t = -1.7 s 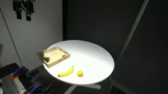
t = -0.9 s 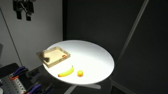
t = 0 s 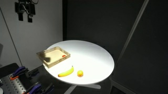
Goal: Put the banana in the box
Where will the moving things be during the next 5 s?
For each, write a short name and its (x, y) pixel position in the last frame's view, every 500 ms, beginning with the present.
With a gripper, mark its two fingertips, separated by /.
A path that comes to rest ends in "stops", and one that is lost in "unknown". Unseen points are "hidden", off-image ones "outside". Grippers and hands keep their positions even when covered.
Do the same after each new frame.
gripper: (29, 22)/(21, 21) (36, 25)/(28, 23) (43, 27)/(37, 25) (49, 29)/(44, 27) (53, 30)/(49, 27) (58, 30)/(53, 27) (58, 30)/(53, 27) (58, 30)/(54, 27) (62, 33)/(58, 29) (67, 37)/(63, 33) (70, 44)/(65, 40)

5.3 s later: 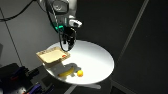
gripper: (69, 50)/(65, 45) (70, 54)/(65, 48) (70, 54)/(65, 48) (70, 54)/(65, 49) (71, 57)/(66, 52) (72, 60)/(67, 55) (72, 64)/(68, 58) (72, 68)/(67, 62) (72, 70)/(68, 64) (71, 72)/(68, 66) (71, 72)/(68, 66)

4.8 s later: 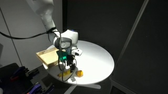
yellow banana: (67, 72) (67, 72) (67, 73) (67, 73) (67, 73) (67, 73) (67, 74) (68, 74) (69, 73) (68, 70) (67, 67)
gripper: (71, 72)/(68, 66) (70, 71)/(67, 65) (70, 71)/(67, 66) (70, 73)/(67, 67) (71, 74)/(67, 69) (71, 75)/(68, 70) (71, 76)/(68, 70) (70, 75)/(69, 73) (71, 74)/(70, 72) (71, 70)/(69, 68) (70, 67)/(68, 65)

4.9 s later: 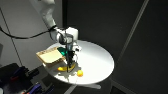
yellow banana: (67, 68) (65, 65) (63, 61) (60, 59) (58, 57) (57, 56) (56, 55) (56, 54) (56, 54) (56, 54) (54, 53)
gripper: (70, 68)/(68, 66) (69, 65)/(67, 63) (66, 61)/(65, 59) (63, 59)/(61, 57) (60, 57)/(58, 56) (59, 55)/(57, 54) (60, 54)/(57, 53) (60, 54)/(58, 52) (60, 54)/(58, 52) (59, 54)/(57, 53) (57, 53)/(55, 52)

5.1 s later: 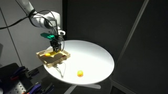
yellow banana: (53, 53) (52, 52) (53, 52) (53, 52) (52, 52) (48, 54) stops
gripper: (57, 52)/(54, 51) (56, 51)/(54, 50) (57, 51)/(55, 50) (56, 51)/(54, 50) (56, 51)/(53, 50) (58, 50)/(52, 48) (57, 50)/(53, 47) (57, 47)/(52, 45) (56, 45)/(52, 42) (56, 42)/(51, 39) (54, 39)/(50, 36)

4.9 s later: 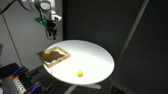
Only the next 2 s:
gripper: (54, 40)/(50, 37) (52, 37)/(47, 34) (49, 35)/(44, 32) stops

